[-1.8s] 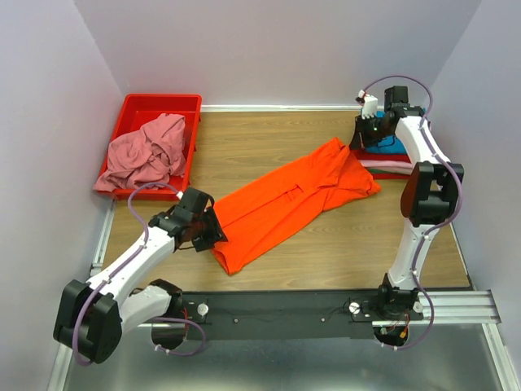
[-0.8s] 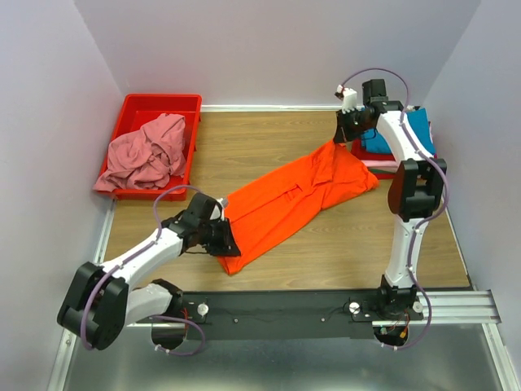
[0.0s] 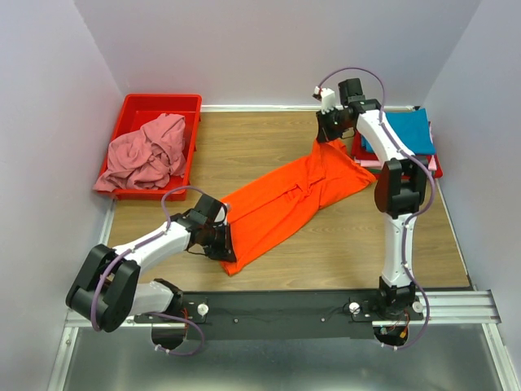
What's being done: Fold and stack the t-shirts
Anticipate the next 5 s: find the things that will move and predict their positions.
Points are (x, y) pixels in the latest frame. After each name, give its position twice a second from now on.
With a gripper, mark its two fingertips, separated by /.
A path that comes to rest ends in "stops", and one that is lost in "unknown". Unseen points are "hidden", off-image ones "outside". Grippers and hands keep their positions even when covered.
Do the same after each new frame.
robot's left gripper: (234, 260)/(235, 260) (235, 254)/(236, 254) (236, 247)/(238, 247) (254, 243)/(258, 245) (252, 240)/(257, 242) (256, 240)/(261, 242) (273, 236)/(280, 240) (287, 228)/(294, 233) (290, 228)/(296, 233) (288, 230)/(288, 230) (285, 233)/(285, 233)
robot's right gripper: (317, 142)/(317, 142) (317, 143)/(317, 143) (319, 145)/(319, 145) (325, 147)/(325, 147) (325, 147)/(325, 147) (324, 153)/(324, 153) (348, 159)/(359, 154) (362, 178)/(372, 175) (364, 175)/(374, 171) (363, 176)/(373, 173) (362, 181)/(372, 178)

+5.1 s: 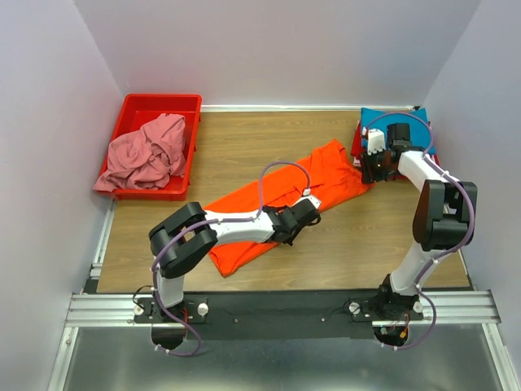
orange t-shirt: (283, 205) (278, 213) (278, 218) stops
robot's left gripper: (285, 233)/(285, 233) (277, 242)/(277, 242) (274, 248)/(274, 248) (275, 248)/(275, 248) (274, 255)/(283, 264) (267, 231)/(280, 239) (262, 233)/(275, 241) (260, 233)/(273, 241) stops
robot's right gripper: (362, 181)/(372, 178) (369, 190)/(369, 190) (376, 197)/(376, 197) (381, 204)/(381, 204) (378, 202)/(391, 197) (322, 205)/(328, 200) (325, 211)/(331, 207) (326, 213)/(330, 210) (312, 199)/(312, 199) (293, 187)/(299, 181) (319, 173)/(319, 172)

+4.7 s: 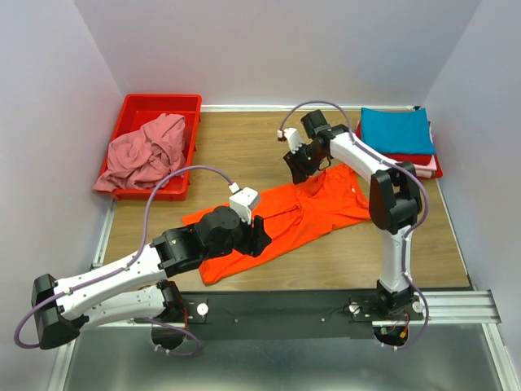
robot's left gripper: (257, 232)/(270, 239) (256, 231)/(270, 239) (256, 232)/(269, 239) (256, 232)/(269, 239) (259, 233)/(273, 241) (262, 257)/(275, 265) (261, 259)/(271, 265) (263, 260)/(267, 262) (262, 260)/(266, 262) (262, 260)/(266, 262) (260, 255)/(273, 263)
robot's right gripper: (294, 183)/(300, 176) (331, 181)/(331, 181) (317, 180)/(317, 180) (312, 175)/(312, 175) (366, 183)/(370, 180) (370, 216)/(378, 213) (370, 217)/(375, 215) (380, 210)/(380, 210) (373, 213)/(380, 210) (382, 202)/(382, 202) (380, 200)/(388, 197)

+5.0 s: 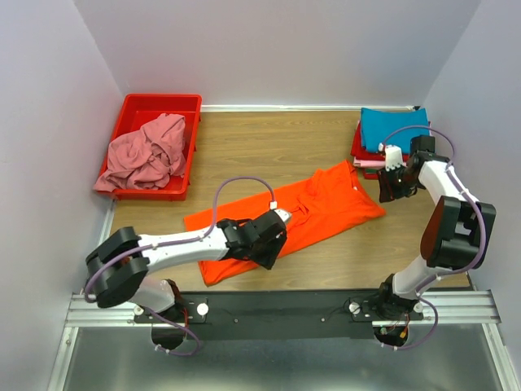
orange t-shirt: (282, 222) (282, 222) (282, 222) (282, 222) (267, 214) (251, 201) (246, 199) (245, 199) (249, 201) (266, 215) (268, 216)
robot's left gripper: (260, 255)/(273, 263) (291, 165)/(305, 173) (305, 167)/(318, 175) (313, 181)/(316, 182) (292, 174)/(292, 174) (253, 142)/(258, 141) (196, 106)/(220, 106) (142, 137)/(174, 135) (141, 145)/(173, 143) (163, 153)/(191, 154) (190, 165)/(212, 166)
robot's right gripper: (380, 200)/(388, 197) (359, 201)/(366, 198) (359, 200)/(366, 197) (358, 200)/(365, 197) (358, 201)/(365, 198) (352, 206)/(359, 202) (288, 242)/(278, 217) (247, 270)/(235, 255) (237, 259)/(237, 259) (287, 277)/(287, 277) (321, 268)/(311, 245)

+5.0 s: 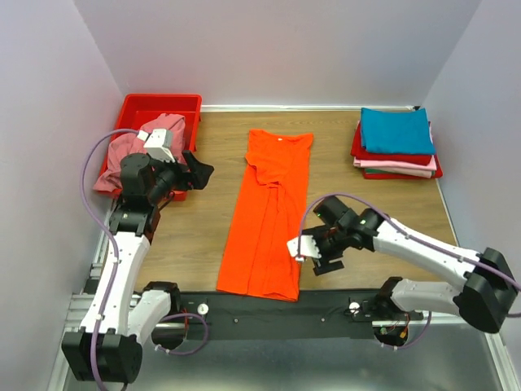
orange t-shirt: (268, 216) (268, 216) (268, 216) (268, 216) (268, 216) (268, 216) (268, 216) (267, 209) (265, 202) stops
robot's left gripper: (190, 165)/(212, 167) (219, 171)/(238, 172) (225, 162)/(243, 162) (226, 156)/(245, 155) (227, 150)/(244, 149) (239, 149)/(254, 149) (247, 144)/(255, 144) (254, 133)/(254, 133) (243, 118)/(251, 117) (194, 95)/(213, 97) (206, 202)/(222, 200)
robot's right gripper: (321, 268)/(311, 244) (334, 240)/(338, 215) (335, 213)/(346, 194) (339, 206)/(350, 191) (339, 206)/(350, 191) (340, 206)/(352, 191) (341, 205)/(353, 191) (342, 206)/(353, 192) (342, 207)/(353, 194) (341, 208)/(352, 195) (336, 187)/(347, 179)

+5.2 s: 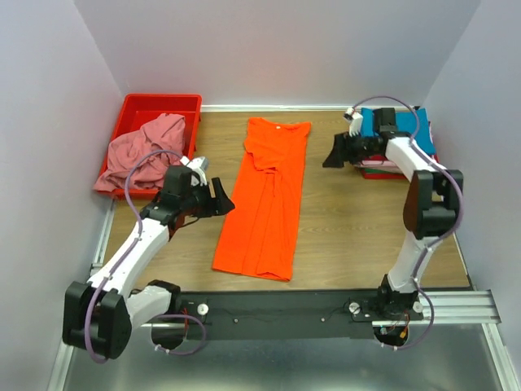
orange t-shirt: (265, 201) (265, 201) (268, 196) (272, 190) (274, 187) stops
robot's left gripper: (216, 207)/(233, 205) (214, 226)/(231, 221) (213, 218)/(231, 214) (211, 209)/(231, 207) (213, 213)/(233, 209) (231, 237)/(247, 231) (229, 258)/(246, 247) (228, 259)/(244, 245) (228, 256)/(240, 243) (233, 247)/(233, 247) (238, 235)/(238, 235)
robot's right gripper: (323, 165)/(335, 160) (301, 131)/(314, 134) (303, 133)/(304, 133) (301, 120)/(318, 120) (292, 154)/(305, 136) (300, 247)/(298, 222) (299, 260)/(295, 234) (298, 255)/(295, 229) (292, 268)/(286, 241) (288, 258)/(287, 252) (289, 256)/(289, 256)

